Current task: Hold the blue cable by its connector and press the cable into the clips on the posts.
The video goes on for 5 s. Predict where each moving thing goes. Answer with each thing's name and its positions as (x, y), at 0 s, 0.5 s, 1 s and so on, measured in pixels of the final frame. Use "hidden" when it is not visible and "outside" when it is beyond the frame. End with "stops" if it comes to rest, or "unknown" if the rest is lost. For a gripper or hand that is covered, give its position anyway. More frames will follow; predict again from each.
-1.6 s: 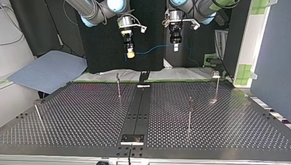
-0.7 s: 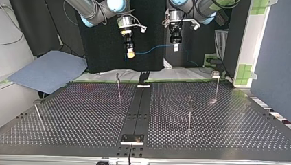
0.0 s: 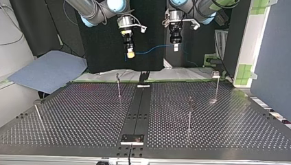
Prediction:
robot's left gripper: (176, 50) (176, 50) (176, 50) (176, 50) (176, 50) (176, 50) (176, 50) (176, 50) (176, 50) (176, 50) (180, 45)
robot's right gripper: (131, 54) (131, 54) (131, 54) (131, 54) (131, 54) (131, 54) (131, 54) (131, 54) (137, 57) stops

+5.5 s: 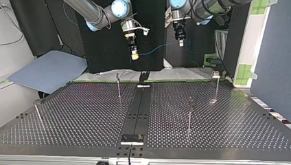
blue cable: (173, 47) (173, 52) (175, 59) (178, 66) (181, 70) (184, 74) (184, 77) (184, 80) (183, 83) (184, 89) (185, 91)
robot's left gripper: (181, 46) (184, 51) (186, 65) (191, 68) (198, 71) (205, 79) (201, 79) (203, 84) (197, 88) (199, 94) (202, 100)
robot's right gripper: (135, 56) (133, 59) (135, 65) (138, 71) (143, 80) (145, 84) (147, 86) (149, 89) (147, 92) (148, 96) (149, 100)

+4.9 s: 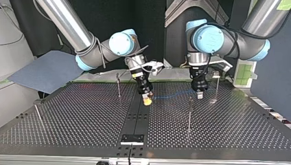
blue cable: (185, 91) (186, 92) (187, 94) (187, 95) (186, 97) (186, 102) (185, 101) (185, 101) (184, 101) stops
robot's left gripper: (200, 97) (203, 101) (202, 104) (207, 110) (208, 119) (212, 121) (211, 121) (211, 118) (205, 111) (206, 99) (203, 93)
robot's right gripper: (149, 99) (148, 101) (148, 101) (146, 102) (139, 107) (135, 112) (134, 113) (134, 112) (135, 112) stops

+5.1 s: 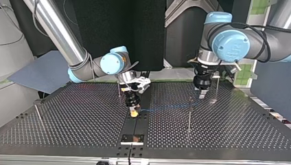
robot's left gripper: (200, 93) (192, 92) (191, 92) (184, 93) (172, 92) (177, 101) (178, 112) (178, 115) (179, 118) stops

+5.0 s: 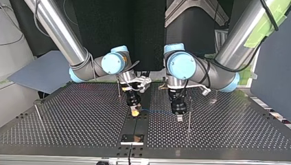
blue cable: (181, 104) (180, 102) (179, 101) (179, 101) (179, 100) (178, 97) (176, 93) (175, 90) (173, 88) (170, 86) (167, 85)
robot's left gripper: (180, 120) (176, 118) (175, 116) (176, 115) (175, 115) (166, 104) (163, 95) (157, 87) (151, 80) (144, 74) (140, 72)
robot's right gripper: (137, 110) (136, 109) (134, 108) (134, 108) (135, 108) (132, 100) (130, 88) (127, 77) (122, 71) (115, 65) (107, 66)

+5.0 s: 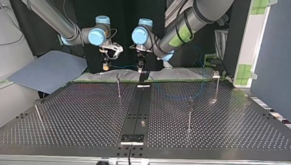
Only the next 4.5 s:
blue cable: (167, 85) (166, 85) (165, 85) (165, 86) (164, 86) (163, 87) (161, 88) (161, 89) stops
robot's left gripper: (140, 72) (139, 71) (135, 71) (133, 72) (132, 70) (126, 72) (125, 75) (125, 78) (127, 83) (125, 82)
robot's right gripper: (107, 66) (105, 70) (106, 70) (104, 70) (101, 72) (100, 73) (96, 75) stops

